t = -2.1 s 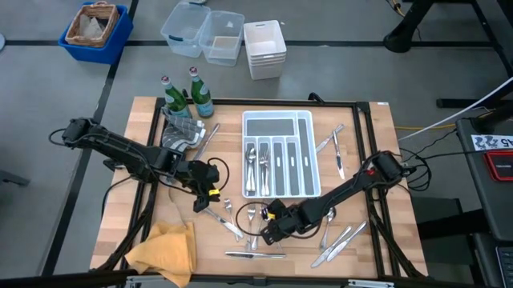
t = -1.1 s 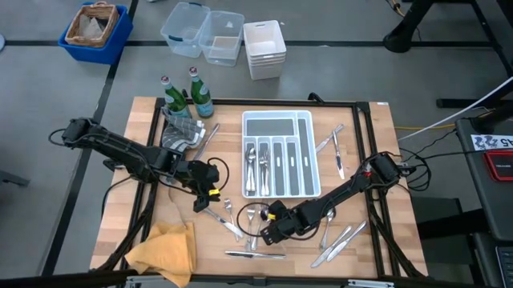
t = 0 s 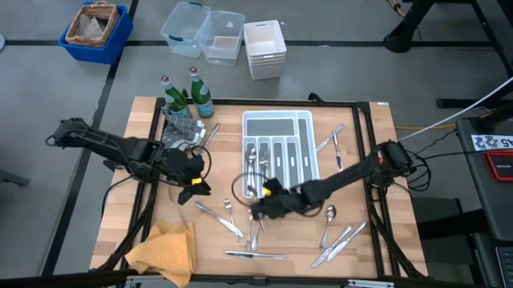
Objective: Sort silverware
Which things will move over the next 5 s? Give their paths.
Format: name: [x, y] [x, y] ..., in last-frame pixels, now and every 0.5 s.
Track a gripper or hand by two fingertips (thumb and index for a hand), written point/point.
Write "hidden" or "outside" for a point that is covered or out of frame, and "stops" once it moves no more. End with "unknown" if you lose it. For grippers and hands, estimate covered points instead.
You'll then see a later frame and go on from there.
silver spoon: [256, 207] [251, 169] stops
robot's left gripper: [211, 190]/[210, 194] [211, 188]/[211, 192] [212, 187]/[212, 190] [212, 187]/[212, 190] [212, 187]/[212, 190] [211, 188]/[212, 191] [206, 199]/[207, 202] [187, 206]/[190, 207] [171, 200]/[174, 201] [162, 198]/[170, 199] [167, 197]/[174, 196]
robot's right gripper: [255, 202]/[255, 202] [253, 164]/[253, 164] [247, 167]/[248, 167] [248, 168]/[248, 168] [247, 169]/[250, 169] [246, 173]/[250, 173] [252, 172]/[255, 172] [250, 170]/[253, 169] [262, 169]/[264, 167] [272, 170]/[274, 167] [273, 170]/[274, 167]

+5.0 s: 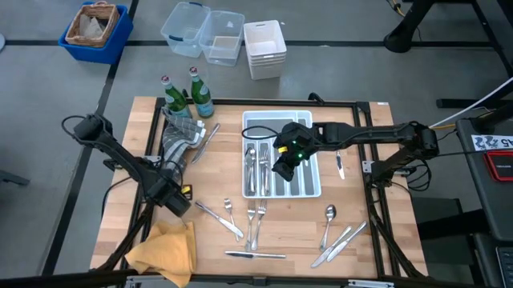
silver fork: [176, 205] [176, 205] [176, 205] [180, 206] [205, 199] [234, 179] [254, 169] [264, 168] stops
robot's left gripper: [167, 197]/[174, 196] [167, 196]/[174, 195] [172, 197]/[174, 197] [177, 200]/[177, 200] [204, 183]/[205, 183] [236, 164]/[236, 164] [258, 154]/[258, 154] [265, 154]/[265, 154] [264, 158]/[264, 158] stops
robot's right gripper: [273, 170]/[274, 167] [273, 170]/[274, 167] [273, 170]/[274, 167] [272, 170]/[274, 167] [273, 170]/[274, 167] [276, 171]/[278, 168] [288, 161]/[289, 158] [289, 156]/[291, 152] stops

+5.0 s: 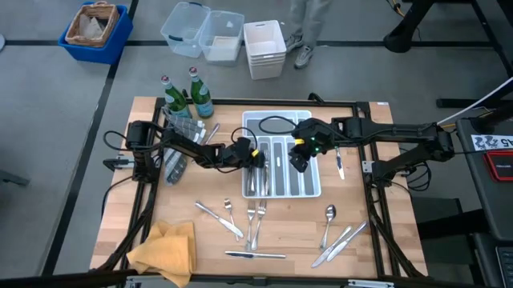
white cutlery tray: [281, 154] [281, 154] [281, 154] [281, 154] [281, 154] [281, 154] [281, 154] [280, 153] [277, 150] [275, 146] [274, 146]
hand on the right: outside [333, 4]/[336, 7] [328, 10]/[331, 13] [316, 21]/[319, 25] outside outside outside outside outside outside outside
robot's left gripper: [264, 159]/[266, 160] [268, 160]/[269, 160] [266, 165]/[266, 165] [246, 173]/[247, 174] [236, 183]/[236, 184] [231, 192]/[232, 194] stops
robot's right gripper: [290, 154]/[292, 151] [294, 161]/[296, 157] [289, 179]/[291, 176] [278, 205]/[280, 202] [266, 212]/[269, 210] [264, 207]/[267, 205] [264, 203]/[268, 201] [264, 201]/[268, 199] [263, 203]/[267, 200] [264, 199]/[267, 197] [263, 200]/[263, 199]

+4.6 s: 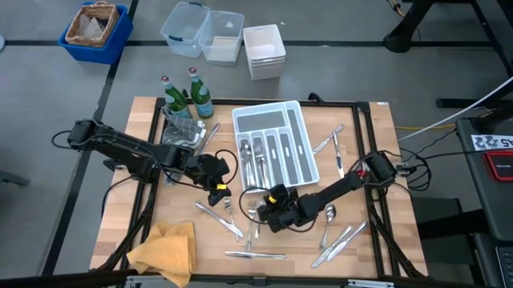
silver fork: [260, 215] [259, 218] [257, 221] [256, 222] [257, 220] [260, 213] [264, 193] [264, 173] [263, 168] stops
robot's left gripper: [231, 194]/[231, 195] [231, 194]/[231, 195] [231, 194]/[231, 195] [231, 194]/[231, 195] [231, 194]/[231, 195] [231, 194]/[231, 195] [231, 193]/[232, 194] [233, 186]/[234, 188] stops
robot's right gripper: [265, 198]/[267, 197] [263, 200]/[263, 199] [260, 203]/[260, 203] [258, 204]/[259, 204] [259, 203]/[259, 203] [264, 196]/[264, 196] [267, 167]/[267, 167] [262, 143]/[262, 143] [257, 141]/[257, 141] [258, 147]/[258, 147] [261, 150]/[263, 147]

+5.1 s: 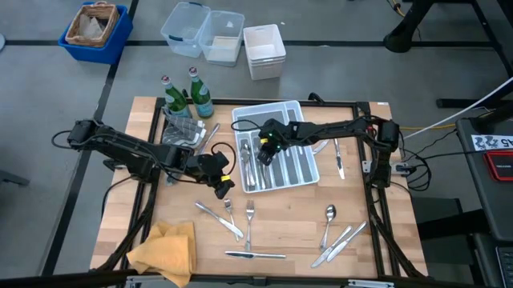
silver fork: [250, 225] [250, 225] [250, 225] [250, 225] [250, 225] [250, 225] [249, 225] [249, 224] [253, 223] [258, 217] [266, 201]
robot's left gripper: [234, 184]/[235, 185] [233, 186]/[234, 188] [225, 196]/[225, 197] [218, 204]/[218, 205] [216, 208]/[216, 209] [216, 208]/[216, 209] [216, 208]/[216, 210] [215, 208]/[216, 210] [216, 208]/[216, 210] [221, 206]/[222, 208] [239, 193]/[239, 195]
robot's right gripper: [260, 150]/[263, 147] [264, 148]/[266, 144] [261, 174]/[265, 171] [250, 208]/[254, 205] [251, 220]/[256, 217] [247, 223]/[252, 221] [247, 220]/[252, 217] [247, 217]/[252, 215] [250, 216]/[251, 216] [256, 208]/[256, 208] [262, 184]/[262, 184]

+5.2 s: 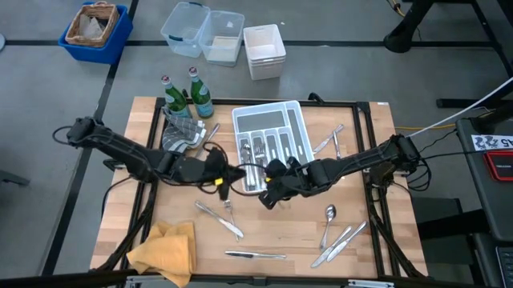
silver fork: [270, 193] [269, 190] [265, 189] [263, 189] [261, 187] [261, 183] [260, 171] [260, 165] [258, 160] [257, 158] [256, 156]
robot's left gripper: [246, 173]/[246, 175] [250, 168]/[253, 173] [256, 172]/[257, 178] [256, 175]/[256, 176] [255, 176]/[255, 176] [250, 166]/[250, 166] [246, 149]/[246, 149] [249, 144]/[249, 144] stops
robot's right gripper: [266, 181]/[267, 181] [265, 179]/[266, 179] [259, 184]/[259, 184] [259, 185]/[259, 184] [258, 188]/[259, 184] [257, 186]/[261, 178] [259, 163]/[264, 157] [258, 157]/[263, 150] [254, 151]/[259, 144] [253, 143]/[258, 137] [254, 142]/[257, 138]

